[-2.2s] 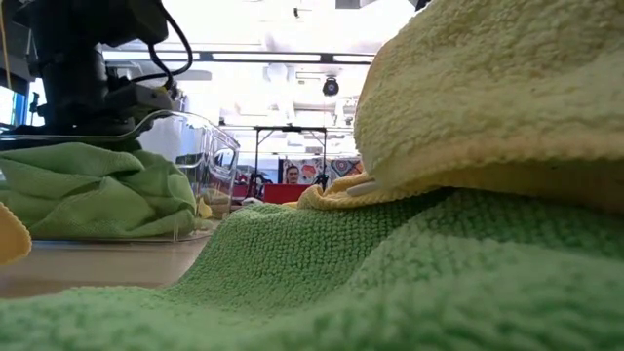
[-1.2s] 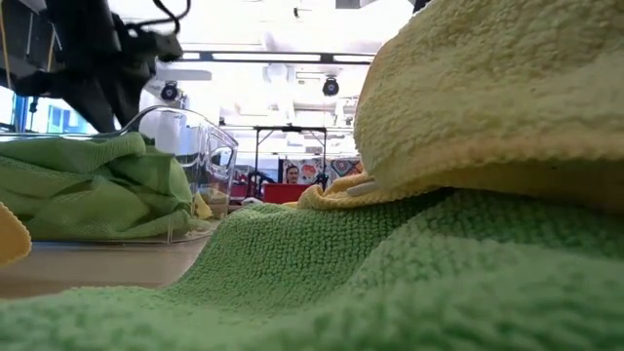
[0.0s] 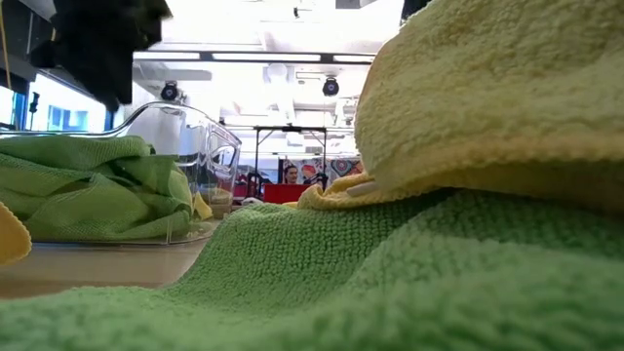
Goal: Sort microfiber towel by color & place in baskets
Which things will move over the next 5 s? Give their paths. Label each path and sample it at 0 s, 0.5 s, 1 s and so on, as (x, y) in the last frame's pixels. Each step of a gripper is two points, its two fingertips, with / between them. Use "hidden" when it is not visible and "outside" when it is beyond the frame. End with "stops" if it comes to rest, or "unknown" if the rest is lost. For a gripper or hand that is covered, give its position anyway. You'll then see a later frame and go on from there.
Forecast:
yellow microfiber towel: hidden hidden hidden hidden hidden hidden (378, 49) (421, 5) hidden hidden hidden
robot's left gripper: (117, 111)/(128, 106) (116, 84)/(113, 77) (107, 69)/(103, 62) stops
robot's right gripper: (397, 54)/(409, 62) (331, 119)/(344, 126) (324, 163)/(347, 170) (336, 238)/(364, 237) (345, 245)/(351, 244) (336, 159)/(337, 159) (384, 13)/(385, 13) outside outside outside outside

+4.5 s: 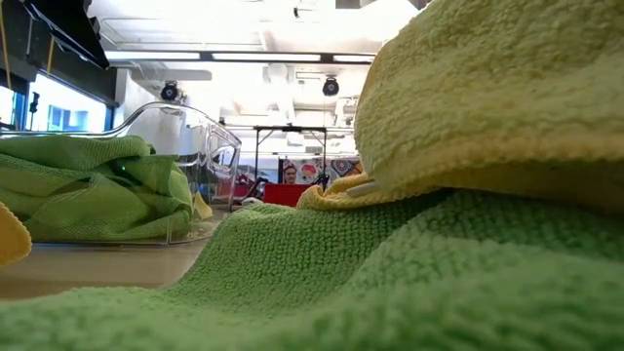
yellow microfiber towel with tag: (492, 112) (492, 112) (492, 112) (492, 112) (492, 112) (492, 112) (492, 112) (492, 112) (493, 112) (494, 118) (491, 126)
robot's right gripper: outside outside outside outside outside outside (555, 2)/(555, 3) (489, 54)/(487, 57) (475, 31)/(423, 74) (545, 190)/(449, 198) (550, 244)/(535, 242)

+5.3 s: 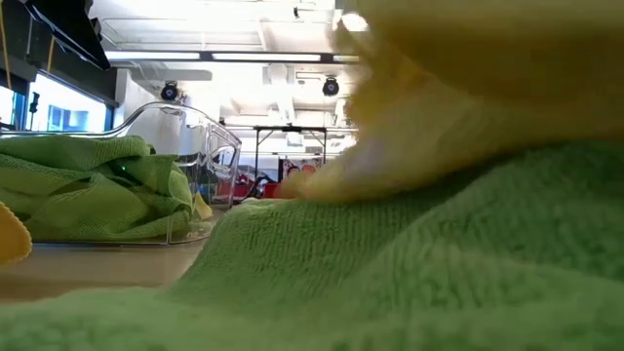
yellow microfiber towel with tag: (473, 86) (556, 15) hidden hidden hidden hidden hidden hidden hidden hidden hidden
robot's left gripper: (108, 67)/(105, 60) (108, 67)/(105, 60) (108, 67)/(105, 60) (108, 67)/(105, 60) (110, 67)/(107, 61) (110, 67)/(107, 61) (110, 67)/(107, 61) (112, 67)/(109, 60) (131, 64)/(129, 60) (143, 108)/(149, 108) (171, 135)/(180, 136)
robot's right gripper: (518, 112)/(517, 113) outside outside outside outside outside outside outside (489, 84)/(489, 85) (380, 122)/(380, 122) (366, 122)/(366, 122)

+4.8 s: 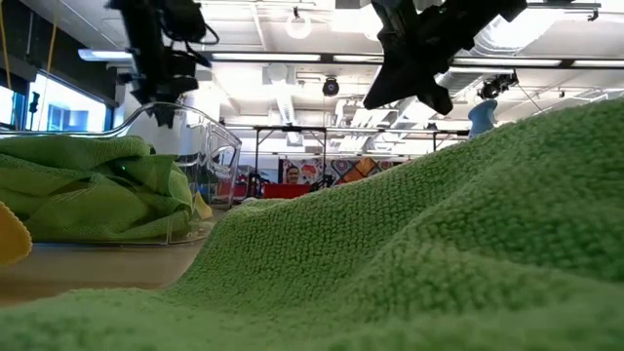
yellow microfiber towel: (187, 203) (187, 203) (187, 203) (249, 164) (311, 126) (383, 90) (421, 80) (507, 48) hidden hidden hidden
robot's left gripper: (161, 122)/(168, 124) (154, 158)/(167, 160) (156, 171)/(157, 172) (170, 78)/(170, 77) outside outside outside outside (288, 47)/(291, 38) (281, 50)/(284, 37) (280, 49)/(284, 36)
robot's right gripper: (367, 121)/(367, 121) (368, 124)/(368, 124) (369, 125)/(369, 125) (406, 90)/(406, 90) (415, 51)/(418, 61) outside/(383, 31) (383, 31)/(382, 37) (447, 6)/(447, 7) outside outside outside

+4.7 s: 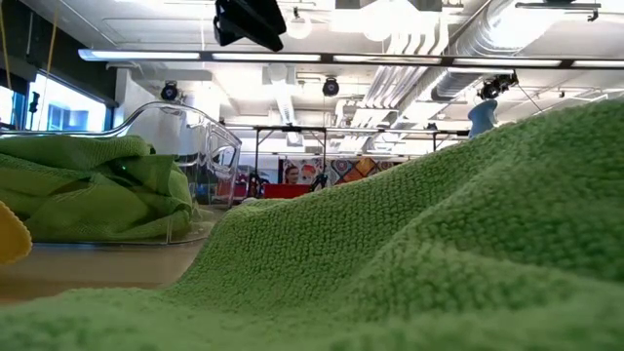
robot's left gripper: (281, 49)/(284, 36) (280, 49)/(284, 36) (287, 45)/(292, 31) stops

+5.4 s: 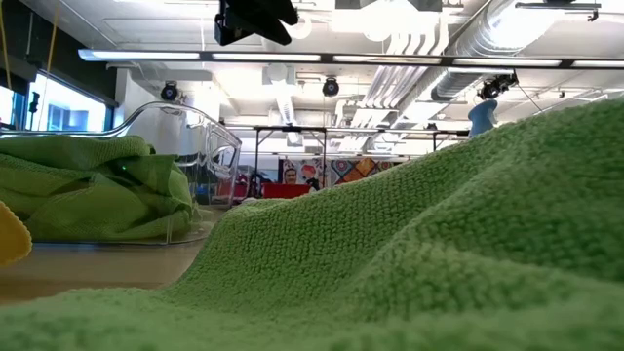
robot's left gripper: (290, 42)/(295, 27) (290, 42)/(295, 27) (290, 43)/(294, 28) (290, 44)/(294, 30) (299, 39)/(303, 25) (300, 54)/(308, 44) (222, 113)/(231, 113) (186, 124)/(198, 128) (168, 175)/(187, 175) (151, 197)/(168, 199) (181, 176)/(181, 176)
robot's right gripper: outside outside outside outside outside (503, 103)/(503, 103) (445, 109)/(445, 109) (427, 117)/(427, 117) (419, 118)/(419, 118) (414, 112)/(414, 112) (415, 110)/(415, 110)

